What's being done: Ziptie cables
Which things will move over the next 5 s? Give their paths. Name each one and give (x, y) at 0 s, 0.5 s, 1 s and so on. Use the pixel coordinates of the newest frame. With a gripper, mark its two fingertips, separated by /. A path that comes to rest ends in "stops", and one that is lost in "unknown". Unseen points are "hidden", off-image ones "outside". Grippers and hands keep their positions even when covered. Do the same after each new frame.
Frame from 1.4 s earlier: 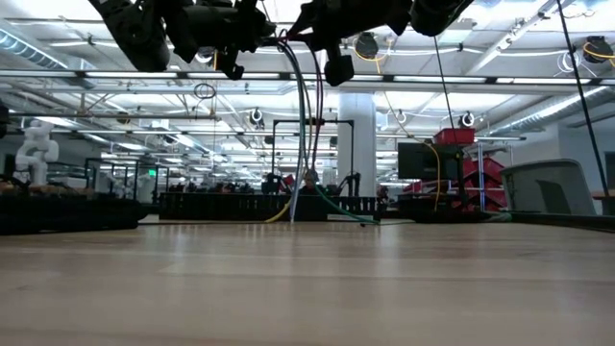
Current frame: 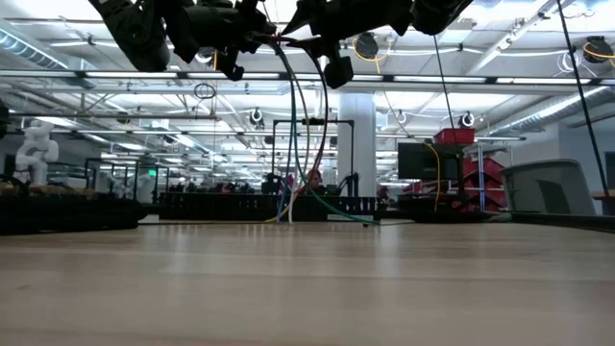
multicolored cable bundle: (304, 133) (305, 135) (306, 138) (305, 151) (300, 180) (296, 210) stops
black zip tie: (268, 21) (269, 22) (270, 23) (270, 23) (271, 23) (272, 23) (213, 33) (190, 21) (167, 10) (175, 19) (178, 22)
robot's left gripper: (274, 25)/(274, 25) (274, 25)/(274, 25) (275, 26)/(275, 26) (275, 26)/(275, 26) (276, 27)/(276, 27) (274, 24)/(274, 24) (212, 40)/(212, 40) (180, 20)/(180, 20) (175, 11)/(175, 11) (185, 29)/(185, 29) (186, 28)/(186, 28)
robot's right gripper: (285, 34)/(288, 43) (284, 34)/(287, 43) (281, 36)/(289, 55) (280, 37)/(289, 57) (278, 37)/(287, 57) (271, 54)/(282, 74) (304, 118)/(319, 127) (269, 151)/(282, 151) (277, 151)/(292, 151) (286, 158)/(300, 158) (289, 174)/(304, 175)

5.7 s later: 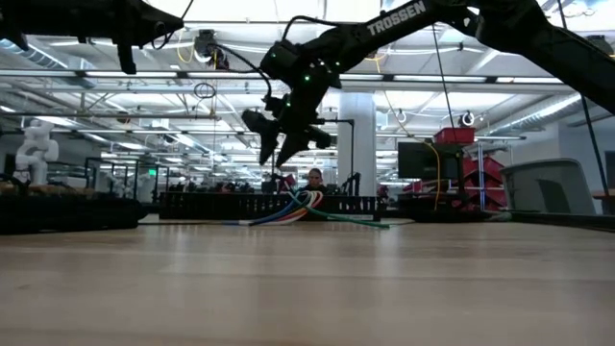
black zip tie: (179, 18) (173, 14) (154, 6) (139, 4) (137, 3) (135, 2) hidden hidden hidden hidden hidden
robot's left gripper: (187, 24)/(187, 24) (187, 23)/(187, 23) outside outside outside outside outside stops
robot's right gripper: (263, 162)/(277, 165) (189, 103)/(200, 122) (174, 93)/(200, 130) (191, 95)/(227, 135) (239, 111)/(275, 155) (282, 122)/(303, 133) (277, 155)/(299, 164) (277, 184)/(302, 186) (278, 193)/(305, 194) (277, 201)/(304, 201) (289, 203)/(310, 202)

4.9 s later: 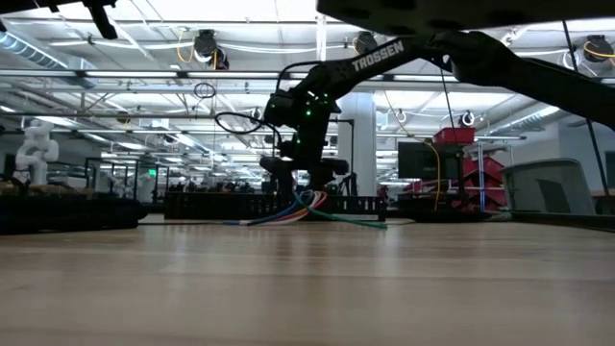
multicolored cable bundle: (298, 210) (302, 209) (306, 205) (313, 180) (334, 136) (345, 108) (328, 101) (317, 90) (311, 78) (302, 66) (288, 59)
black zip tie: hidden hidden hidden hidden (149, 22) (184, 35) (201, 14) (206, 5) stops
robot's left gripper: outside outside outside outside (162, 39)/(162, 39) (212, 45)/(212, 45) (228, 1)/(228, 1) outside outside outside outside
robot's right gripper: (286, 203)/(311, 202) (297, 203)/(304, 203) (304, 202)/(305, 202) (307, 153)/(308, 153) (328, 81)/(329, 81) (314, 50)/(315, 51) (303, 41)/(304, 42) (293, 19)/(294, 20) (281, 3)/(282, 4) outside outside

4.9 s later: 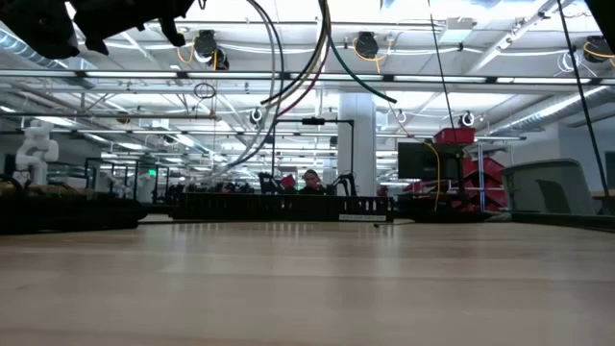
multicolored cable bundle: (288, 60) (286, 58) (265, 60) (279, 63) (291, 70) (301, 75) (304, 75) (314, 65) (303, 68) (281, 138) (211, 214)
black zip tie: (203, 2) (201, 0) hidden (231, 3) (240, 2) (248, 2) (254, 2) (258, 1) hidden hidden (255, 1)
robot's right gripper: outside outside outside outside (273, 14)/(274, 15) (292, 11)/(293, 12) (291, 11)/(292, 11) outside outside outside outside/(281, 5)

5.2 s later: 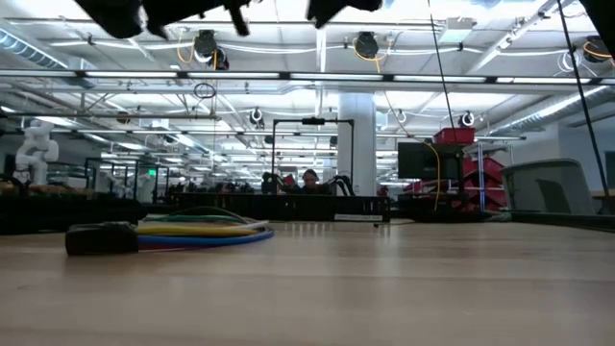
black zip tie: (255, 1) (200, 49) (166, 85) (142, 94) (132, 102) (126, 96) (137, 66) (157, 77) (159, 74) stops
robot's left gripper: outside (192, 62)/(192, 62) (162, 116)/(162, 116) (133, 119)/(133, 119) (143, 108)/(143, 108) (138, 99)/(138, 99) (153, 72)/(153, 72) (168, 81)/(168, 81) stops
robot's right gripper: (309, 21)/(317, 29) (352, 85)/(359, 87) (315, 157)/(335, 174) (242, 193)/(260, 206) (255, 199)/(296, 221) (238, 175)/(280, 203) (175, 83)/(214, 108) (209, 103)/(253, 121) (182, 188)/(237, 214) (237, 229)/(280, 246) (240, 266)/(281, 280)

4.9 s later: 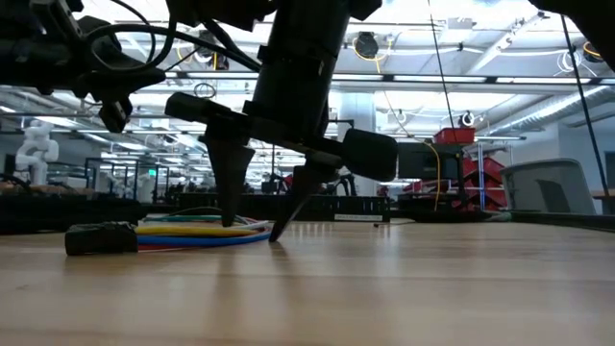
multicolored cable bundle: (173, 234) (193, 229) (213, 224) (234, 219) (263, 208) (293, 196) (321, 192) (442, 198) (480, 204) stops
black zip tie: (157, 73) (157, 66) (158, 60) (159, 53) (158, 60) (158, 67) (179, 119) (204, 112) (298, 90) (336, 238) (336, 238)
robot's left gripper: (165, 79)/(165, 79) (163, 82)/(163, 82) (163, 81)/(163, 81) (166, 57)/(166, 57) (167, 56)/(167, 56) (169, 73)/(169, 73) (186, 120)/(186, 120) (209, 117)/(209, 117) (311, 111)/(310, 93) (243, 172)/(229, 163) (214, 199)/(200, 196)
robot's right gripper: (242, 263)/(283, 277) (243, 277)/(284, 288) (259, 297)/(268, 299) (290, 269)/(290, 269) (310, 212)/(310, 212) (341, 139)/(341, 139) (386, 120)/(386, 120) (505, 119)/(505, 119) (559, 121)/(559, 121) (565, 127)/(565, 127) (503, 136)/(503, 136)

